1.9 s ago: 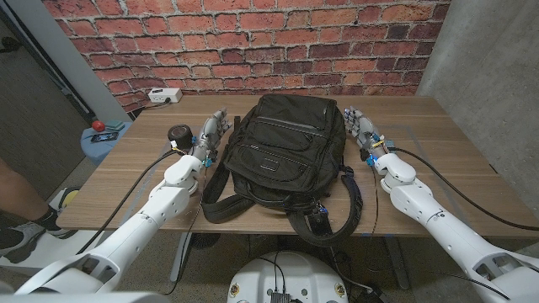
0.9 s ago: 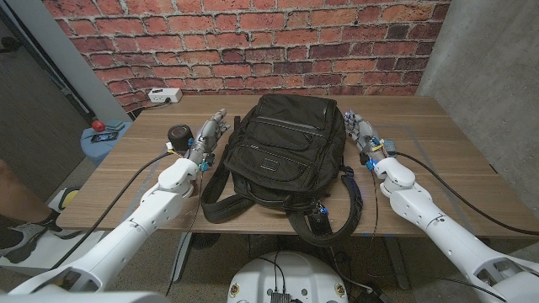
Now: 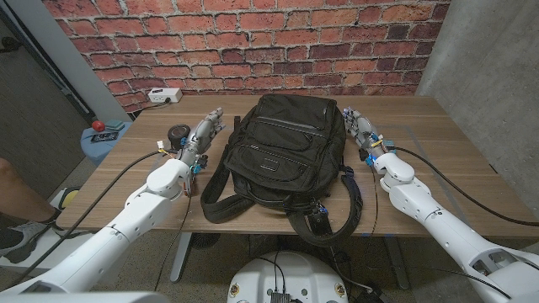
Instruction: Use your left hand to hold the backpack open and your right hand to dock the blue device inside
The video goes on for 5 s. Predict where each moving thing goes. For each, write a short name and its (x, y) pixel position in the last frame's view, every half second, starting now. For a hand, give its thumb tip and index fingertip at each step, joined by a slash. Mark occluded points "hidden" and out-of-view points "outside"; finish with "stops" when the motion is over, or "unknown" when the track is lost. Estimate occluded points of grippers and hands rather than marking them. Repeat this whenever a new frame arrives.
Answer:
left robot hand: (224, 125)/(221, 109) (220, 125)/(219, 108) (222, 121)/(222, 106) (224, 118)/(224, 104) (225, 117)/(225, 102) (223, 120)/(224, 101) (224, 125)/(225, 103) (228, 134)/(230, 109) (229, 142)/(233, 115) (227, 149)/(232, 122) (224, 155)/(229, 126)
right robot hand: (344, 123)/(344, 110) (345, 123)/(345, 110) (346, 123)/(349, 110) (347, 123)/(352, 110) (348, 123)/(354, 110) (350, 122)/(356, 110) (352, 122)/(359, 110) (355, 123)/(362, 112) (358, 123)/(364, 112) (361, 123)/(368, 112) (364, 123)/(370, 112)

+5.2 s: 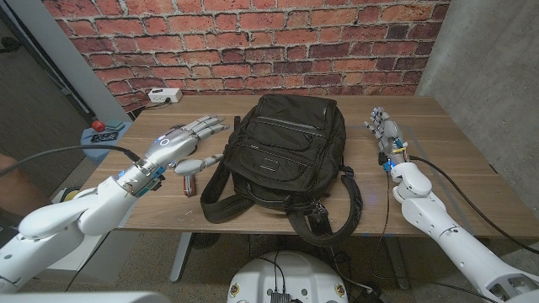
left robot hand: (223, 157)/(228, 126) (221, 161)/(229, 130) (220, 166)/(231, 134) (220, 170)/(234, 138) (219, 173)/(235, 141) (216, 172)/(233, 141) (219, 169)/(234, 140) (224, 169)/(236, 141) (227, 171)/(235, 148) (228, 170)/(234, 151) (229, 169)/(233, 153)
right robot hand: (365, 123)/(371, 112) (368, 122)/(375, 112) (370, 123)/(377, 113) (371, 124)/(379, 114) (372, 125)/(380, 115) (373, 126)/(381, 116) (375, 127)/(384, 117) (378, 128)/(387, 119) (380, 129)/(387, 121) stops

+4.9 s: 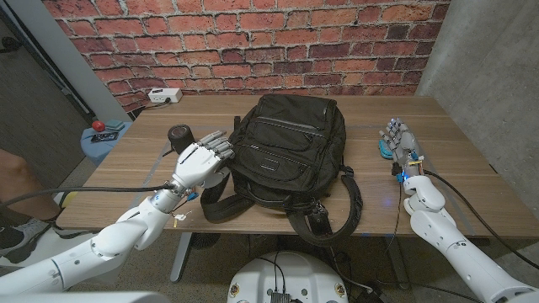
left robot hand: (229, 169)/(233, 153) (232, 164)/(234, 151) (232, 156)/(233, 142) (232, 148)/(233, 133) (232, 138)/(233, 125) (234, 128)/(233, 116) (236, 118)/(233, 108) (238, 110)/(235, 100) (239, 101)/(235, 93) (242, 92)/(236, 84) (246, 85)/(239, 78)

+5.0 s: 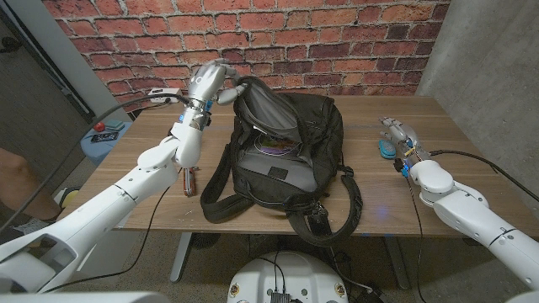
left robot hand: (246, 85)/(239, 78) (250, 82)/(242, 76) (253, 80)/(245, 75) (255, 79)/(247, 74) (257, 77)/(250, 72) (258, 77)/(251, 72) (258, 77)/(251, 72) (262, 81)/(254, 76) (265, 85)/(257, 80) stops
right robot hand: (381, 133)/(381, 120) (384, 135)/(380, 122) (387, 137)/(380, 123) (389, 137)/(380, 122) (392, 137)/(380, 121) (393, 137)/(379, 122) (391, 138)/(376, 123) (390, 139)/(375, 123) (390, 139)/(375, 125) (389, 140)/(374, 126) (388, 142)/(372, 129)

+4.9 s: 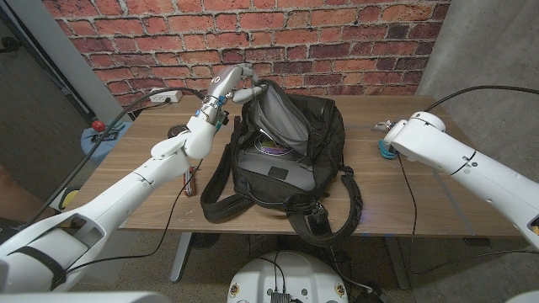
right robot hand: (388, 141)/(372, 128) (388, 144)/(373, 133) (389, 146)/(376, 134) (389, 146)/(376, 135) (389, 148)/(376, 137) (388, 150)/(378, 139) (386, 152)/(379, 142) (384, 154)/(382, 142) (383, 155)/(387, 143) (382, 155)/(390, 144) (381, 155)/(392, 144)

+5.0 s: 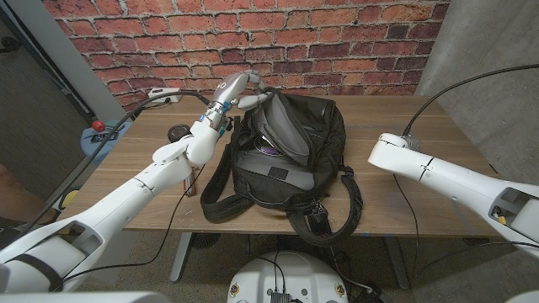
blue device: hidden hidden (386, 149) (386, 149) (387, 147) (389, 144) (393, 143) (396, 144) stops
left robot hand: (272, 94)/(264, 89) (273, 95)/(264, 90) (274, 96)/(265, 91) (274, 96)/(266, 91) (276, 95)/(267, 90) (276, 93)/(268, 89) (277, 91)/(268, 87) (276, 88)/(267, 83) (273, 81)/(264, 77) (270, 75)/(261, 72) (268, 70)/(258, 67)
right robot hand: (381, 155)/(392, 144) (380, 154)/(393, 145) (380, 153)/(393, 145) (380, 152)/(393, 144) (380, 150)/(394, 142) (382, 148)/(397, 140) (386, 148)/(400, 139) (389, 148)/(404, 139) (391, 149)/(406, 140) stops

